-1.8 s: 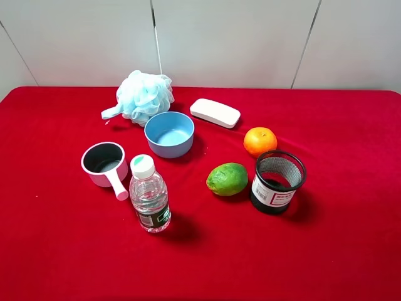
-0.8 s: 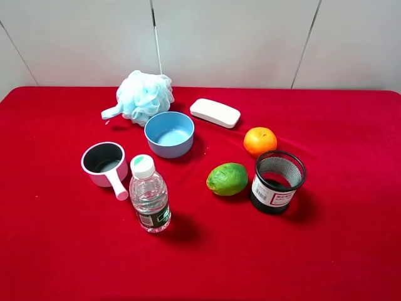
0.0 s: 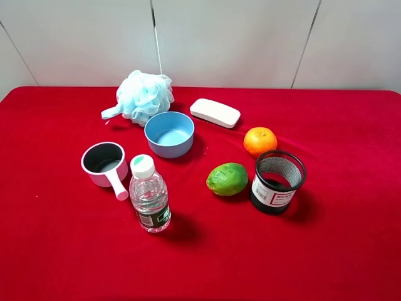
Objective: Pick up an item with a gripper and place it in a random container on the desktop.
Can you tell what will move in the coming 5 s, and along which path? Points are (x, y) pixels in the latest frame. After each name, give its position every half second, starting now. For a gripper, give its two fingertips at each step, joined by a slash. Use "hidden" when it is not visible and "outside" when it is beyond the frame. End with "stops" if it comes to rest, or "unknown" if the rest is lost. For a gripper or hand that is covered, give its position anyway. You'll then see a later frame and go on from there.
black robot gripper: outside outside (312, 51)/(367, 41) (268, 84)/(320, 73) (246, 122)/(293, 111) (239, 136)/(281, 125) (238, 143)/(278, 132) (238, 150)/(276, 137) (241, 147)/(277, 134) (243, 150)/(278, 138) (245, 153)/(276, 143)

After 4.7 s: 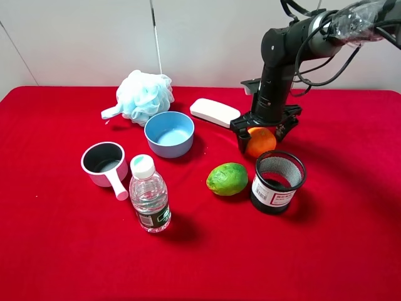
orange mandarin: (259, 142) (261, 142) (261, 135) (259, 112) (247, 98) (222, 95) (196, 92) (178, 102) (169, 110) (170, 111) (170, 122)
black robot gripper: (242, 152)/(278, 140) (246, 154)/(275, 145) (247, 147)/(276, 138) (243, 124)/(274, 116) (229, 111)/(263, 103) (203, 109)/(237, 101) (176, 106)/(212, 98) (159, 115)/(194, 107) (152, 124)/(187, 115) stops

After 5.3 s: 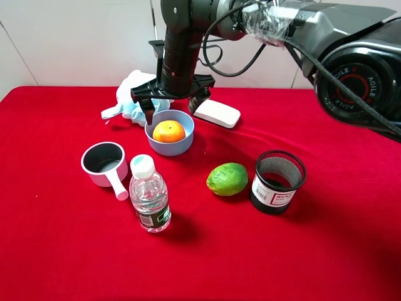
black robot gripper: (149, 125)/(191, 114) (158, 123)/(199, 109) (159, 94)/(203, 78) (190, 93)/(237, 69) (269, 100)/(320, 78) (347, 108)/(400, 88) outside outside outside outside outside

